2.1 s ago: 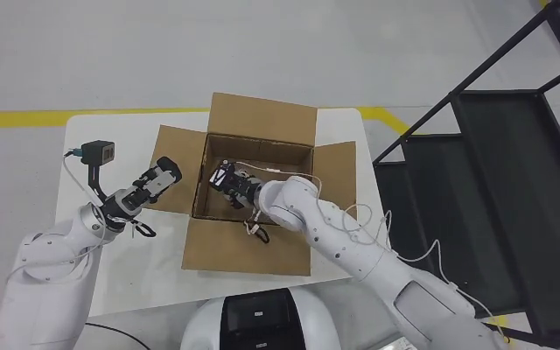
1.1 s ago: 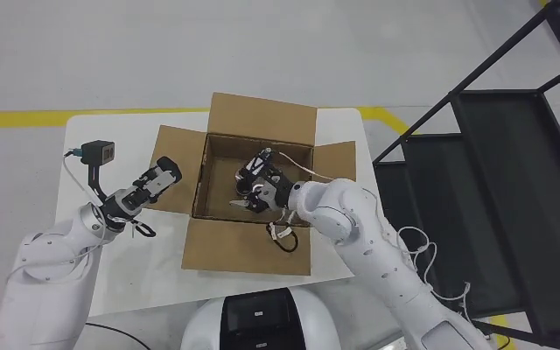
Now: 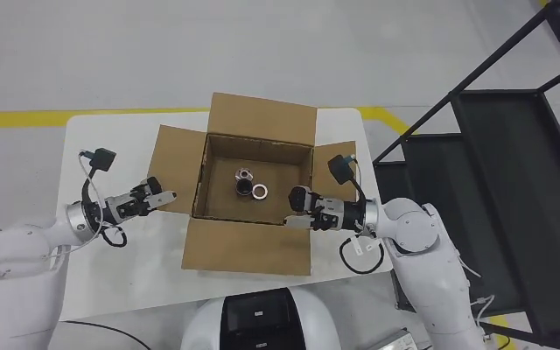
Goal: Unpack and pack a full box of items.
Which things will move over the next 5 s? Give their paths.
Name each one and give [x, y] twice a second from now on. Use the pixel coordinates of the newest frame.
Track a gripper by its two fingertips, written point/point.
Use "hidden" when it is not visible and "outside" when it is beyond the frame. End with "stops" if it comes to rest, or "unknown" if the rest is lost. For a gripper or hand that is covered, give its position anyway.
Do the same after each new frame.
robot's left gripper: [165, 186]/[173, 197] [122, 163]/[126, 162] [140, 158]/[151, 144] [167, 168]/[156, 157] [209, 185]/[207, 185] [221, 187]/[233, 190] [212, 185]/[207, 191] [192, 186]/[181, 197] [188, 188]/[176, 203] [192, 200]/[183, 221] [195, 196]/[188, 218]
robot's right gripper: [286, 225]/[290, 196] [328, 197]/[321, 177] [384, 152]/[377, 158] [352, 164]/[336, 172] [305, 184]/[300, 187] [280, 190]/[291, 193] [320, 196]/[324, 197] [310, 246]/[319, 246] [312, 264]/[297, 268] [314, 215]/[290, 225] [298, 243]/[278, 237]

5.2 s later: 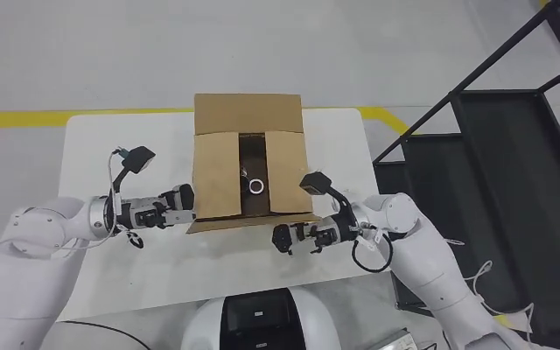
robot's left gripper: [198, 196]/[192, 218] [223, 184]/[222, 207] [236, 180]/[242, 196] [218, 191]/[223, 205] [217, 191]/[229, 206] [208, 184]/[204, 201] [174, 183]/[160, 203] [170, 185]/[156, 209] [183, 197]/[173, 225] [208, 195]/[211, 218] [213, 187]/[223, 201]
robot's right gripper: [294, 253]/[274, 240] [294, 249]/[277, 237] [323, 234]/[301, 216] [287, 188]/[288, 183] [270, 184]/[283, 184] [294, 183]/[294, 179] [320, 220]/[332, 218] [315, 252]/[306, 247] [299, 199]/[292, 196] [284, 187]/[289, 187] [297, 136]/[304, 140]

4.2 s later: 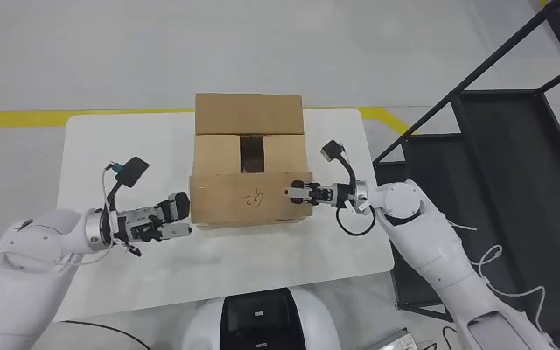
brown cardboard box: [250, 164] [250, 164] [250, 164] [249, 170] [248, 176] [247, 182] stops
robot's left gripper: [194, 203]/[188, 232] [213, 189]/[222, 206] [210, 186]/[220, 200] [210, 189]/[219, 204] [212, 193]/[221, 209] [215, 195]/[225, 211] [210, 185]/[219, 200] [203, 177]/[211, 178] [199, 175]/[204, 170] stops
robot's right gripper: [288, 193]/[290, 191] [286, 176]/[291, 176] [300, 116]/[312, 125] [294, 105]/[311, 122] [285, 101]/[293, 123] [293, 118]/[295, 131] [280, 151]/[287, 157] [285, 152]/[288, 157] [301, 167]/[299, 169] [328, 178]/[337, 181] [343, 178]/[371, 186]

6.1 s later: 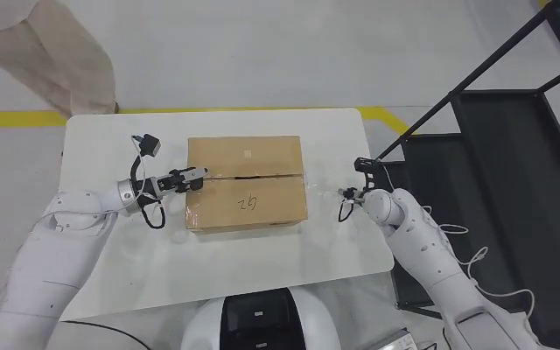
clear tape strip: [326, 189] [326, 187] [326, 186] [328, 185] [320, 184] [294, 179] [273, 179] [264, 177] [260, 174] [257, 176] [255, 176]
robot's right gripper: [336, 190]/[365, 195] [341, 192]/[358, 195] [344, 191]/[345, 191] [347, 188]/[347, 188] [340, 187]/[340, 187] [277, 188]/[277, 188] [248, 174]/[248, 174] [228, 171]/[228, 171] [222, 163]/[222, 164] [217, 166]/[217, 166] [215, 165]/[215, 165]

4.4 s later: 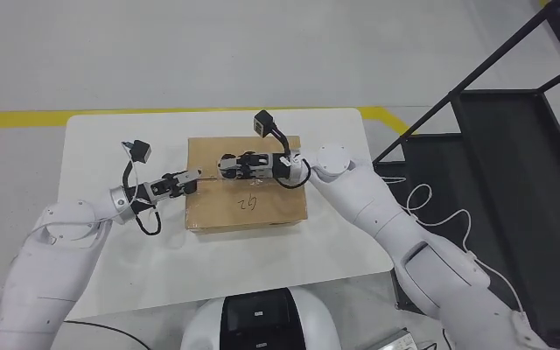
clear tape strip: [257, 176] [256, 176] [248, 179] stops
robot's left gripper: [192, 182]/[198, 172] [192, 184]/[197, 174] [180, 187]/[175, 180] [164, 190]/[150, 185] [165, 193]/[151, 189] [158, 194]/[139, 192] [178, 194]/[160, 204] [219, 189]/[218, 190] [220, 177]/[224, 170] [203, 171]/[204, 157] [189, 176]/[185, 160]
robot's right gripper: [218, 165]/[218, 166] [217, 164]/[217, 164] [210, 169]/[210, 169] [203, 175]/[203, 175] [186, 174]/[203, 183] [180, 171]/[190, 184] [227, 159]/[232, 174] [245, 156]/[251, 175] [242, 157]/[251, 174] [258, 169]/[265, 181] [278, 165]/[280, 178]

